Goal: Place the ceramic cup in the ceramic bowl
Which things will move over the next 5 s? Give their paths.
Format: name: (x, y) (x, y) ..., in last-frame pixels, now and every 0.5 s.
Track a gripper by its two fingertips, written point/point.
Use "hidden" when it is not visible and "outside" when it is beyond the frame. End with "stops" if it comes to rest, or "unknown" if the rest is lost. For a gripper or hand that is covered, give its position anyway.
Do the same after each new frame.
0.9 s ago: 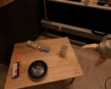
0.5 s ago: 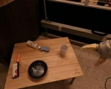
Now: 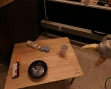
robot's right gripper: (81, 50)/(94, 63) (81, 50)/(94, 63) (82, 48)/(93, 61) (78, 42)/(88, 55) (67, 38)/(77, 49) (61, 41)/(71, 50) (59, 46)/(68, 54) (61, 47)/(69, 55) (62, 46)/(70, 54) (62, 45)/(71, 54) (63, 45)/(71, 53)

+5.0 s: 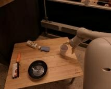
pale translucent cup: (64, 50) (64, 50) (64, 50) (63, 50) (61, 50) (59, 51) (56, 53) (53, 55) (46, 58) (38, 60) (34, 67)
robot's right gripper: (63, 45)/(71, 53) (63, 46)/(70, 53) (62, 49)/(68, 53) (63, 51)/(65, 53) (63, 51)/(65, 53) (61, 51)/(63, 53) (55, 56)/(58, 58) (55, 56)/(58, 58) (47, 59)/(51, 59) (39, 61)/(43, 62) (37, 67)/(40, 67)

